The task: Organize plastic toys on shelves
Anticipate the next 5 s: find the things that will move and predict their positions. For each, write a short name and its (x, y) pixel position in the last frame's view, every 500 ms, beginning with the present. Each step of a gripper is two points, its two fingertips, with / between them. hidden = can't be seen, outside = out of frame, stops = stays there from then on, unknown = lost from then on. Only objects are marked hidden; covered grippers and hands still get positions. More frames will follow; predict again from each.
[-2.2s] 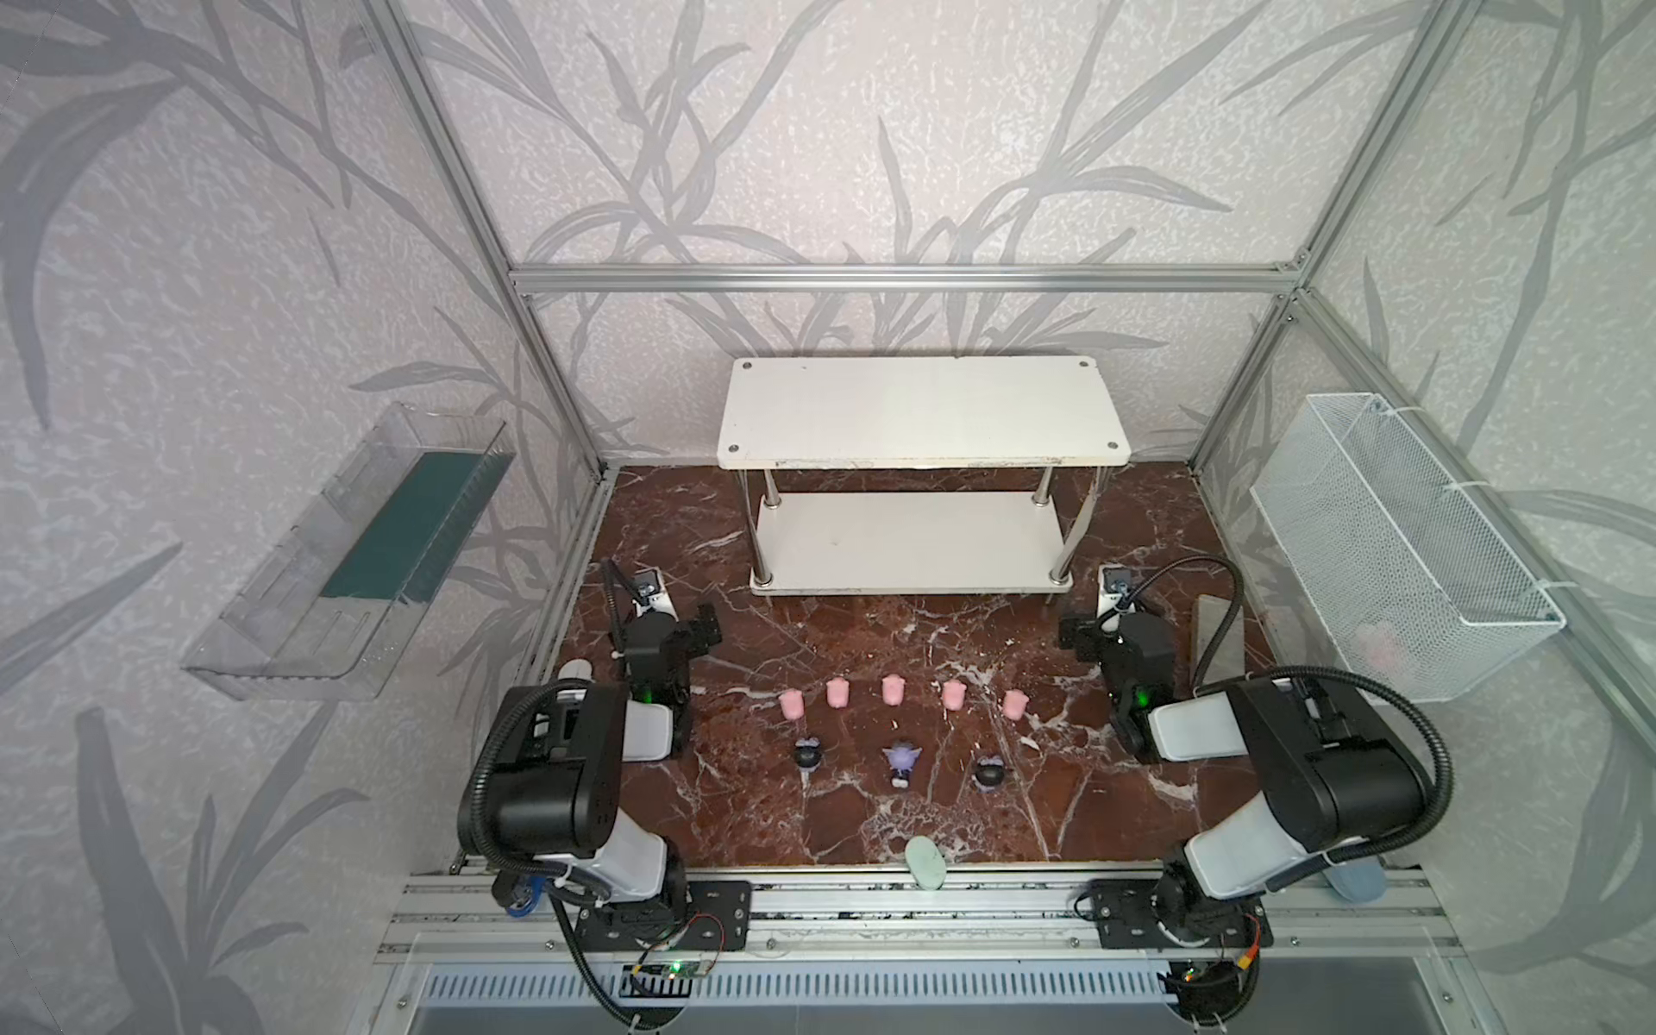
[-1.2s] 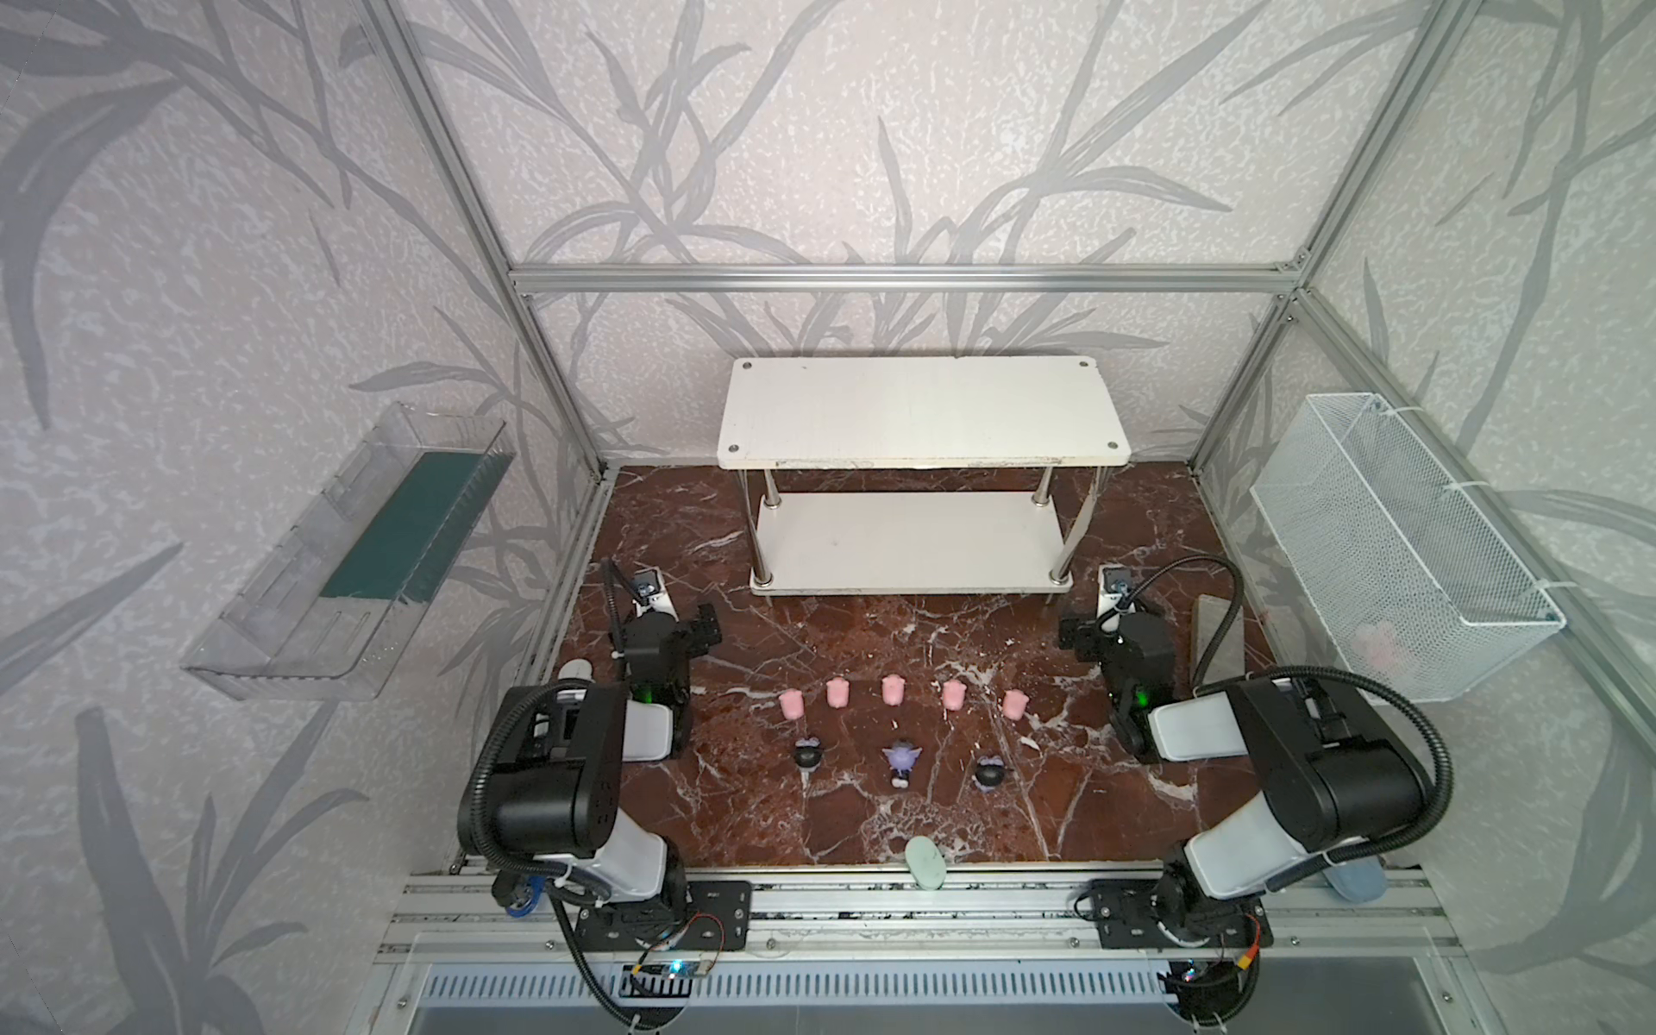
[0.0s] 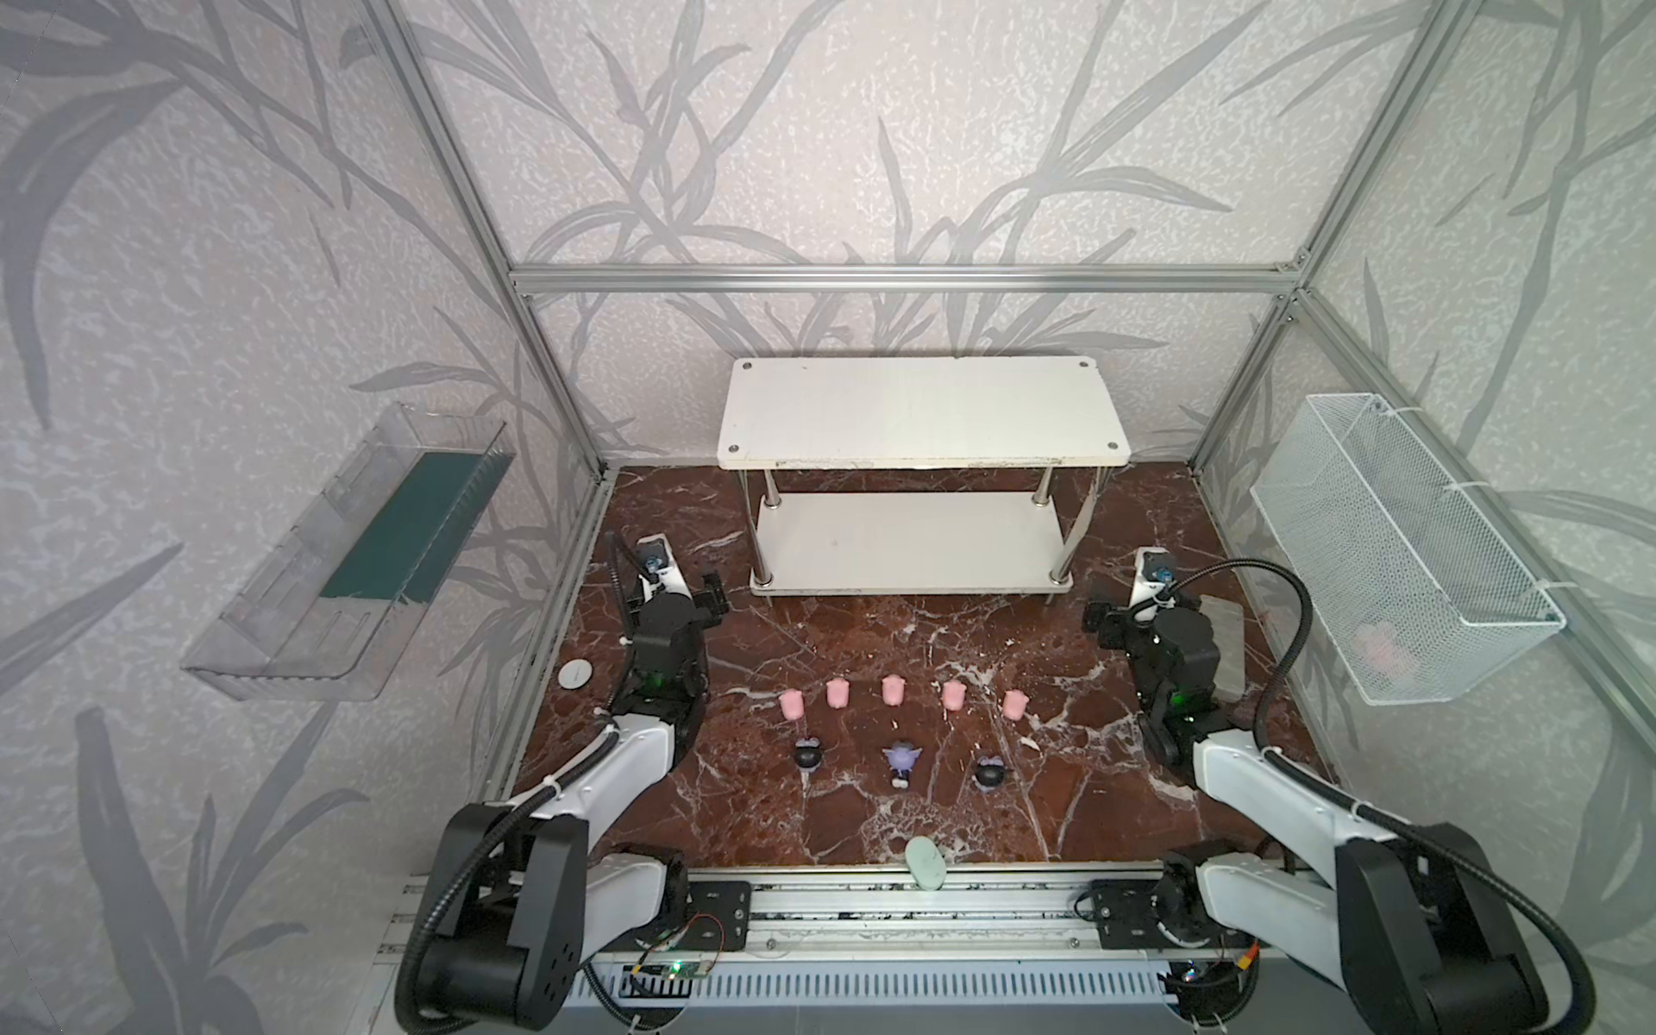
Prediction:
black figurine toy: (988, 771) (988, 771) (988, 771) (988, 771) (988, 771) (988, 771) (988, 771) (990, 766) (993, 753) (997, 686) (999, 614)
left gripper: (629, 574)/(712, 572) (641, 603)/(724, 600) (637, 624)/(717, 616) (638, 622)/(719, 614) (642, 620)/(722, 612) (645, 617)/(726, 610) stops
right gripper: (1089, 605)/(1167, 595) (1083, 632)/(1156, 623) (999, 732)/(1053, 693) (986, 780)/(1033, 740) (975, 793)/(1018, 757) (969, 785)/(1011, 755) (971, 779)/(1006, 757) (977, 771)/(1003, 758) (980, 758)/(1006, 745) (986, 691)/(1010, 679) (988, 618)/(1012, 609)

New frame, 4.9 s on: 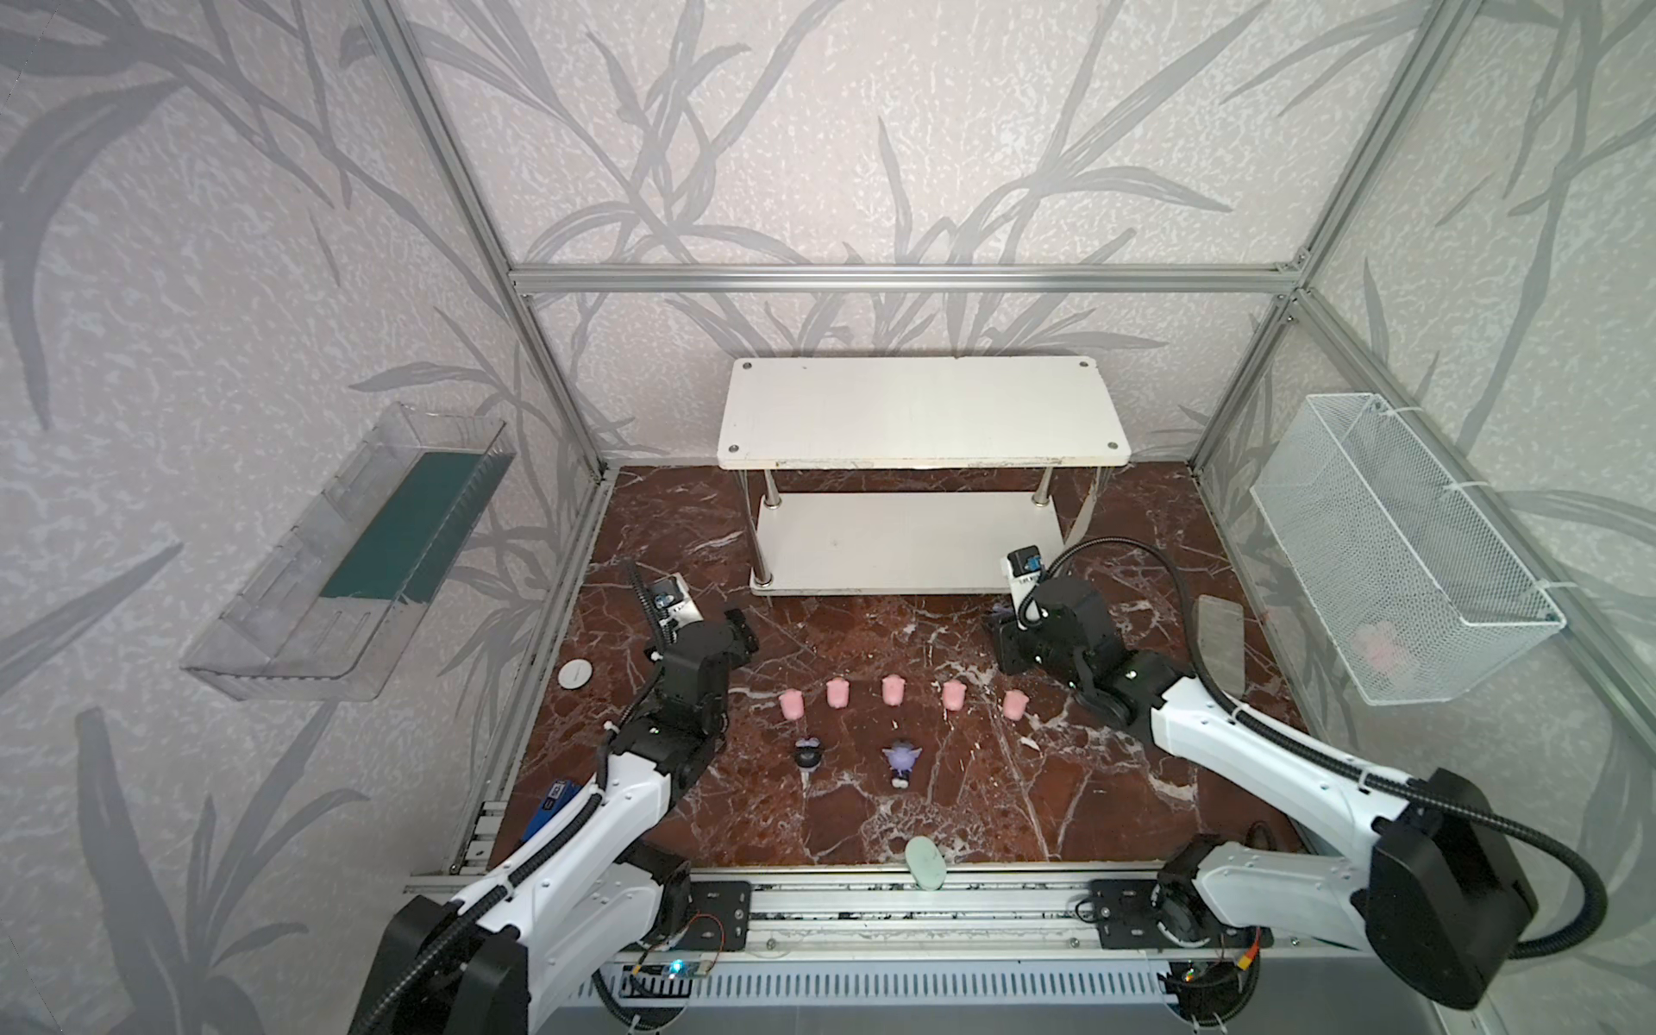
black figurine toy: (1001, 621) (988, 585) (978, 561) (984, 553) (985, 548) (986, 543) stops
right gripper: (991, 626)/(1014, 616) (978, 587)/(1001, 580) (968, 561)/(991, 556) (974, 553)/(997, 548) (975, 548)/(998, 543) (976, 543)/(999, 538) (978, 543)/(1001, 536) (979, 543)/(1002, 534) (981, 544)/(1006, 532) (983, 549)/(1017, 525) (1004, 556)/(1043, 530)

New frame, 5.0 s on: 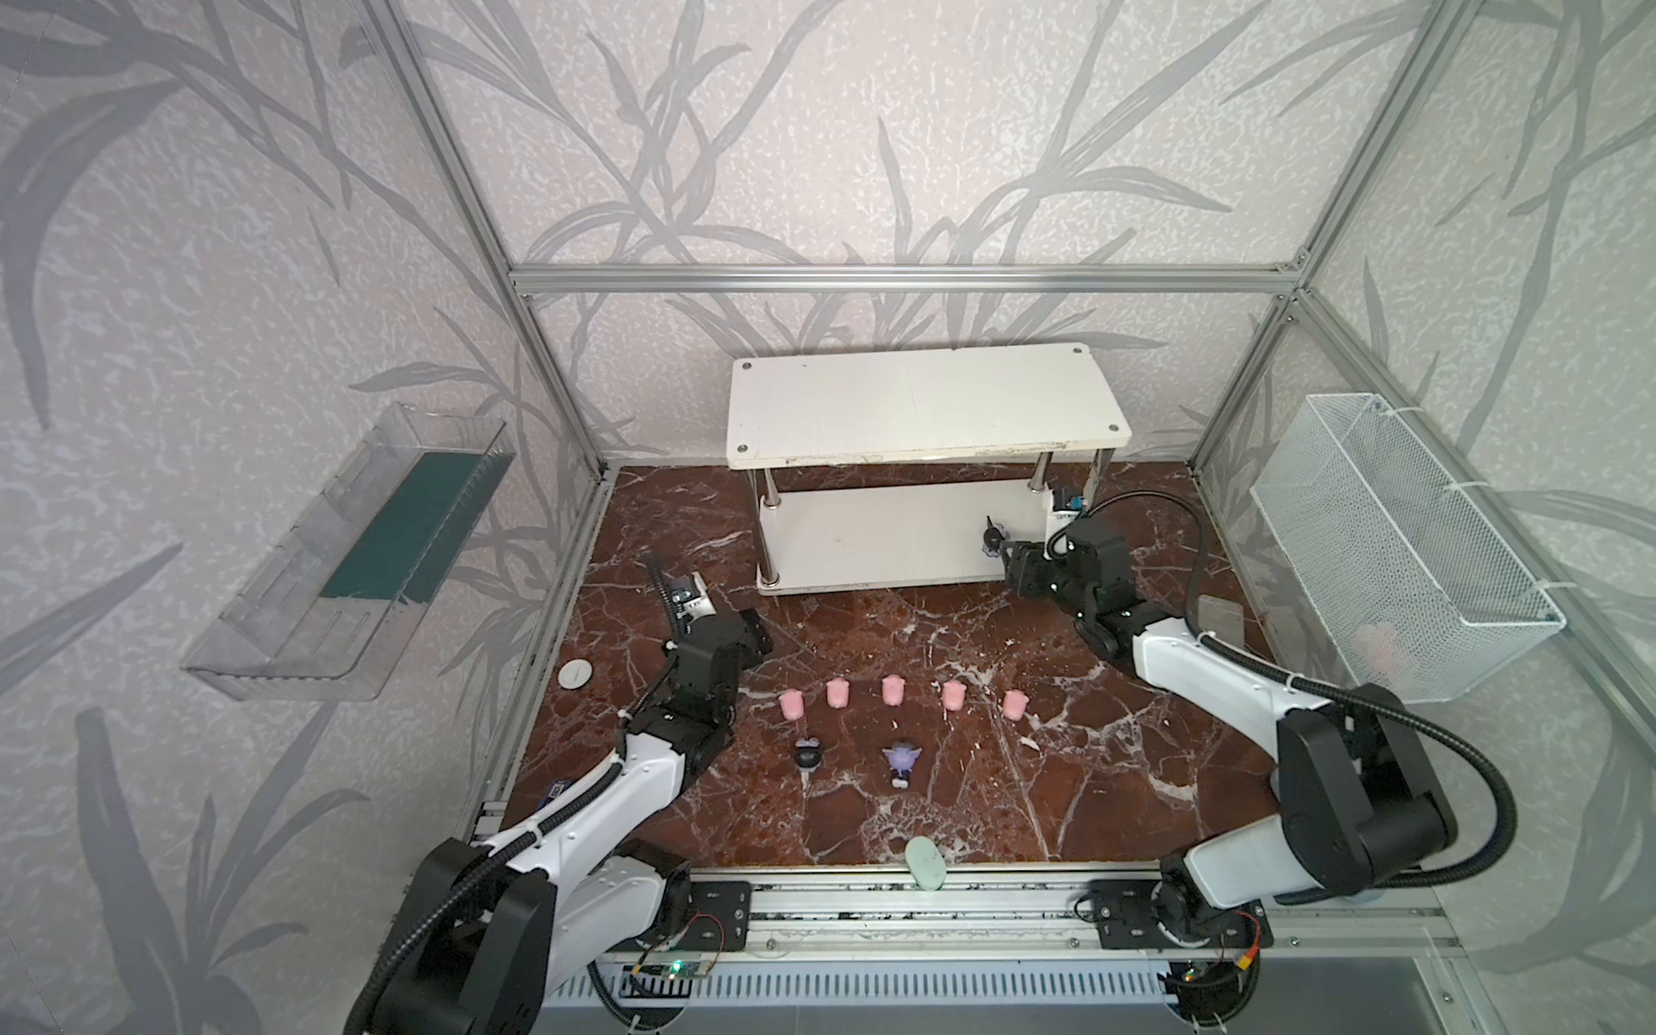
purple figurine toy: (900, 763) (900, 763) (900, 763) (900, 763) (900, 763) (900, 763) (900, 763) (899, 763) (897, 758) (907, 722) (918, 621)
right gripper: (1004, 556)/(1043, 530) (1003, 608)/(1043, 583) (1002, 660)/(1043, 636) (935, 761)/(970, 732) (894, 792)/(925, 762) (890, 780)/(917, 754) (887, 772)/(913, 751) (887, 768)/(910, 752) (887, 765)/(907, 747) (898, 731)/(917, 712) (909, 631)/(926, 611)

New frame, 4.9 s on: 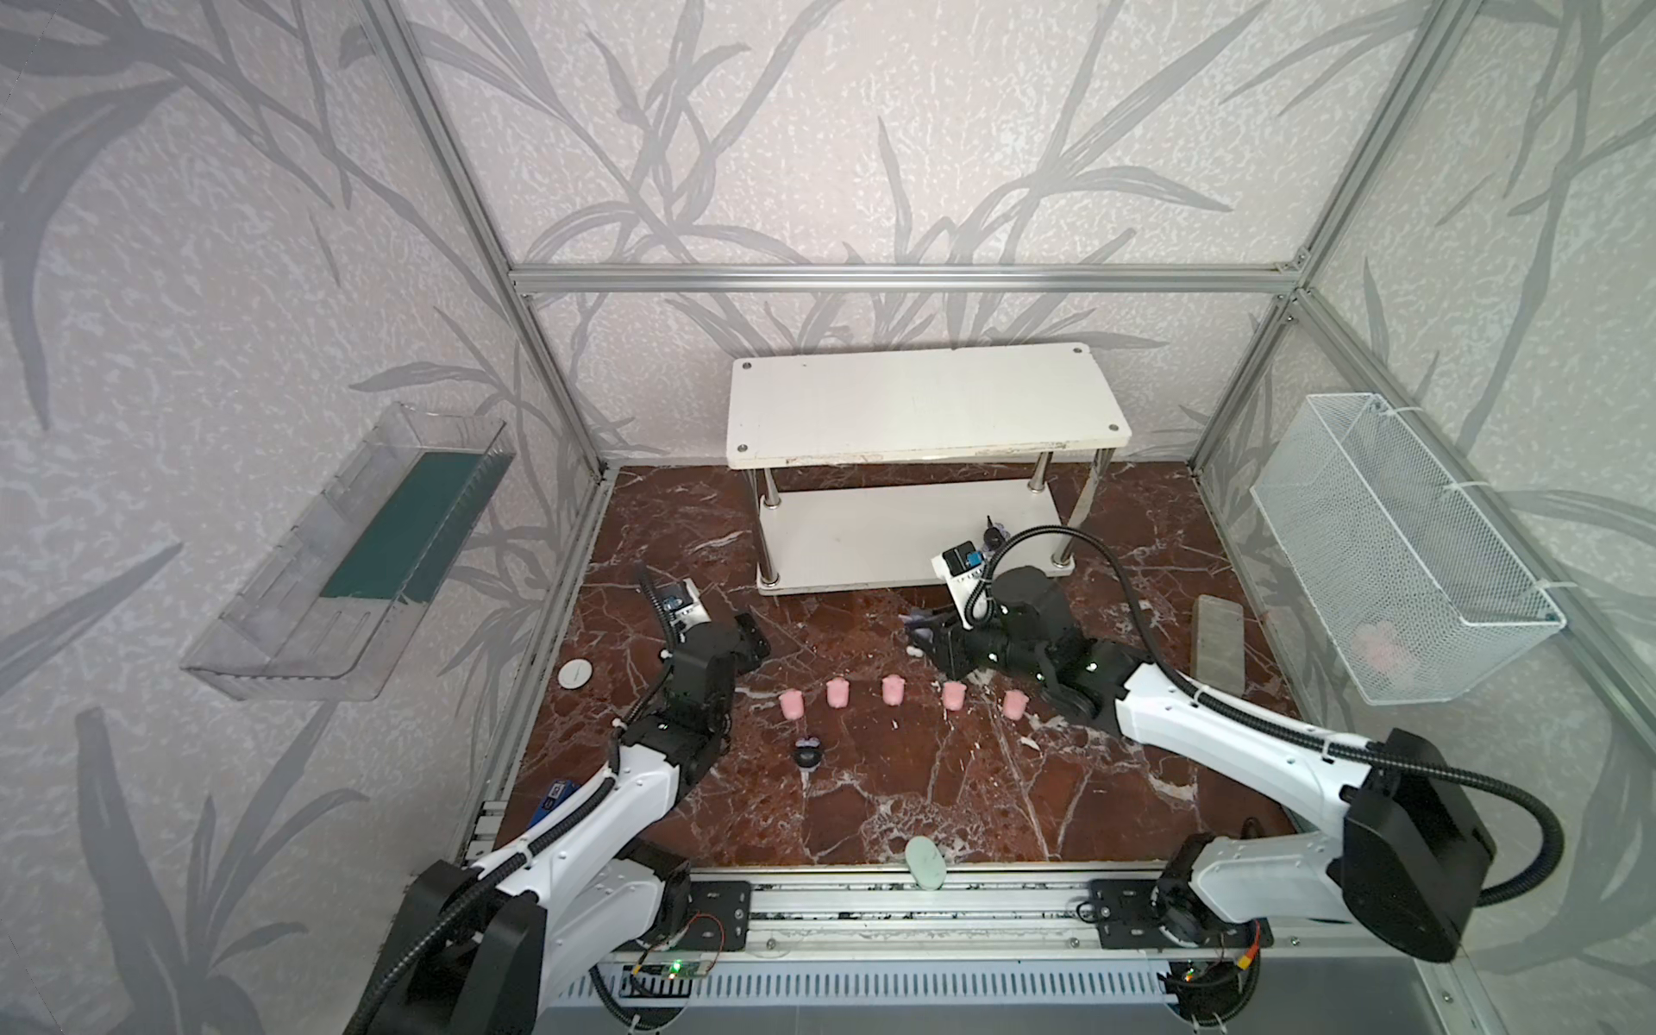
purple figurine toy: (921, 631) (908, 583) (903, 556) (906, 548) (913, 541) (916, 540) stops
right gripper: (911, 642)/(929, 621) (900, 591)/(916, 572) (893, 566)/(911, 545) (898, 559)/(914, 538) (906, 551)/(921, 530) (908, 550)/(924, 529) (910, 549)/(926, 528) (913, 551)/(929, 528) (912, 551)/(935, 528) stops

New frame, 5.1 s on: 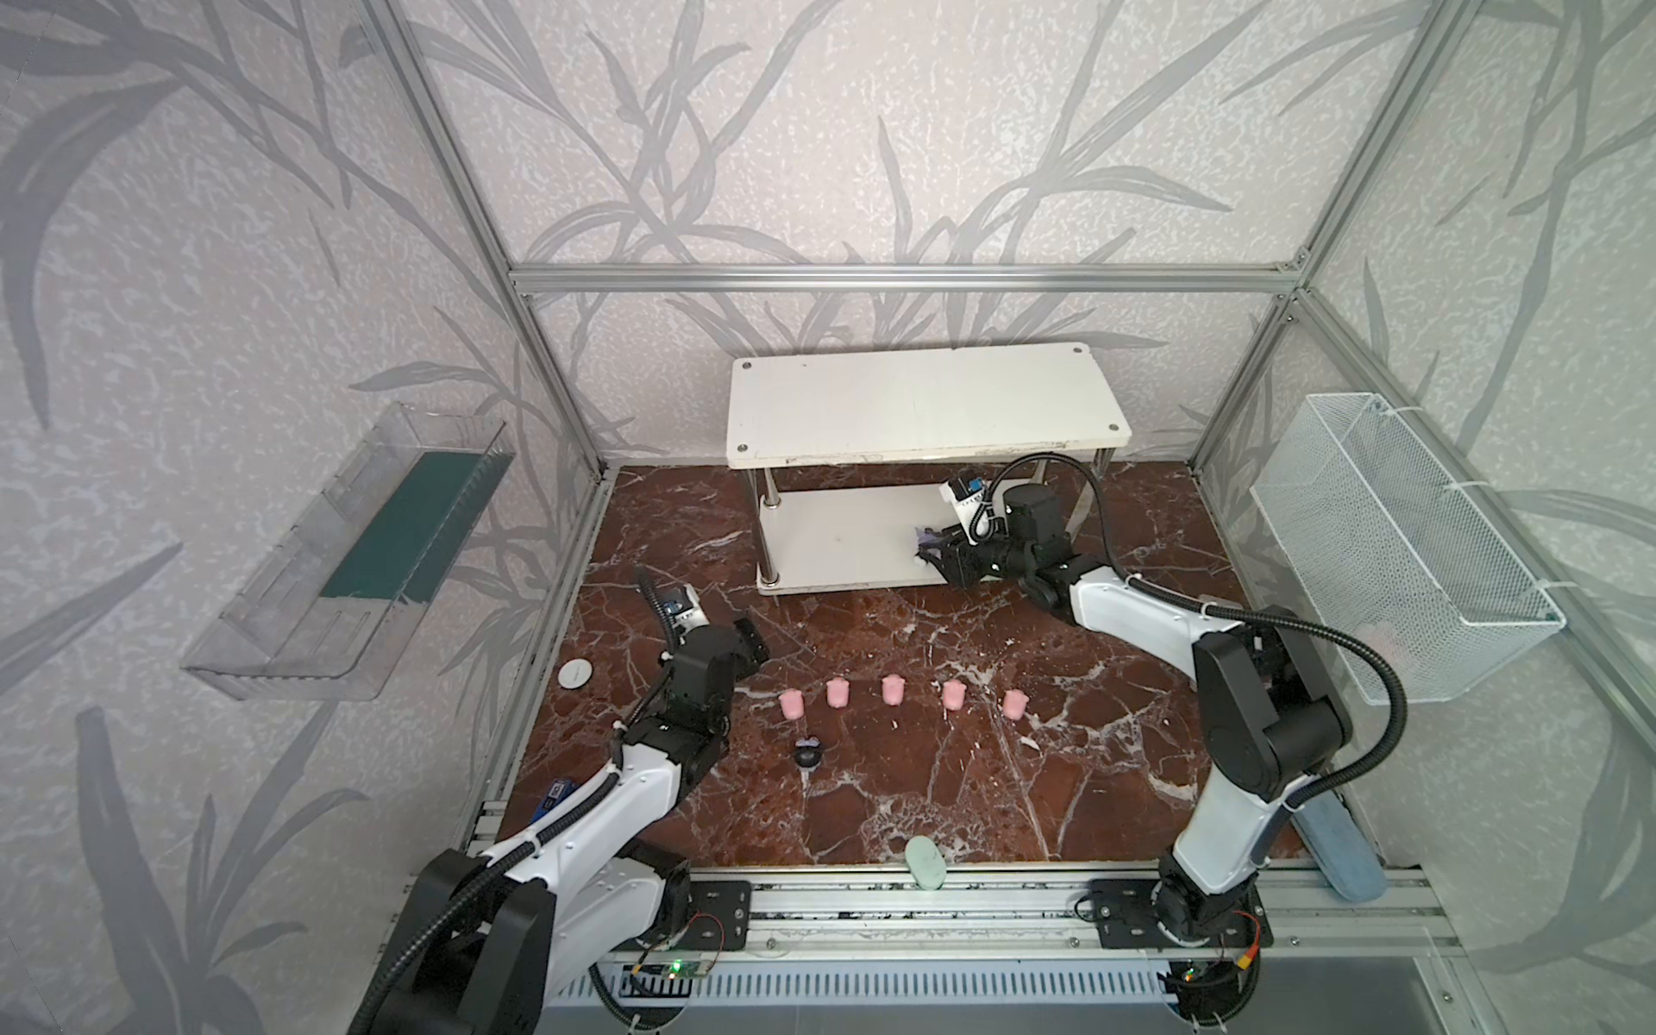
right gripper: (921, 556)/(944, 530) (919, 567)/(947, 541) (908, 567)/(937, 541) (899, 564)/(930, 541) (906, 564)/(934, 541) (915, 564)/(941, 541) (919, 564)/(946, 540) (925, 564)/(954, 540) (941, 570)/(973, 547) (985, 562)/(1021, 541) (1017, 564)/(1053, 543)

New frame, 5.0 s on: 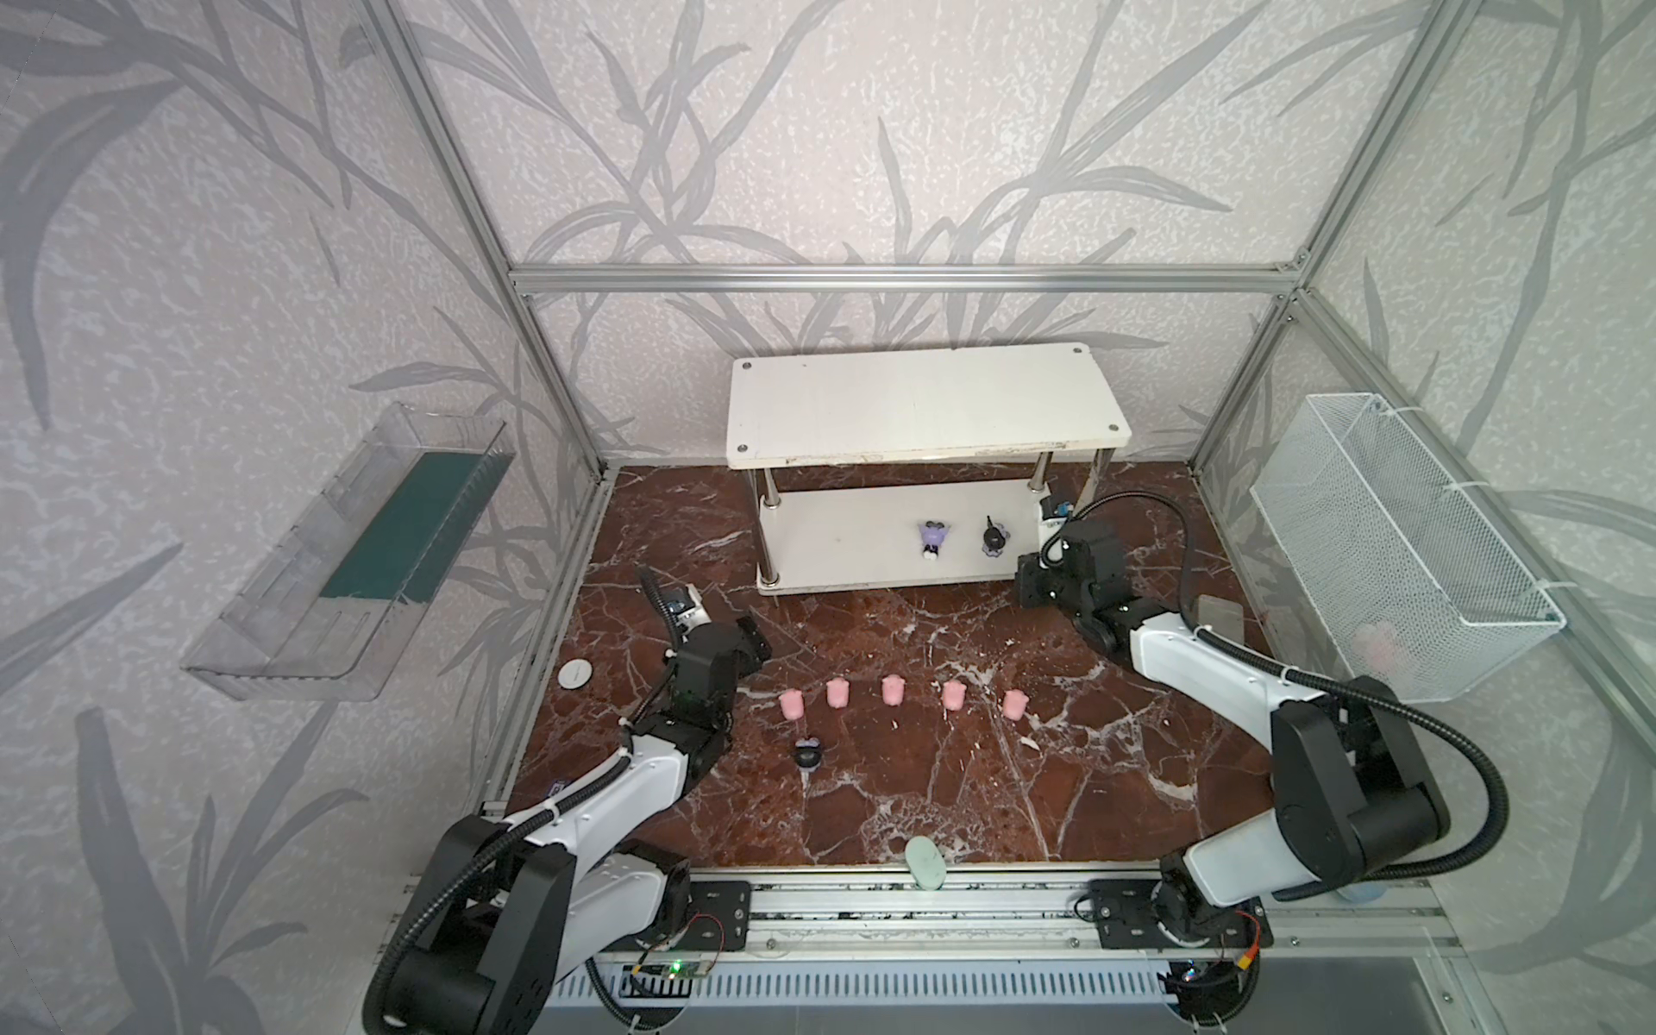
right gripper: (1017, 564)/(1053, 543) (1014, 564)/(1052, 543) (1010, 564)/(1051, 543) (1001, 559)/(1041, 538) (988, 551)/(1025, 530) (986, 546)/(1017, 528) stops

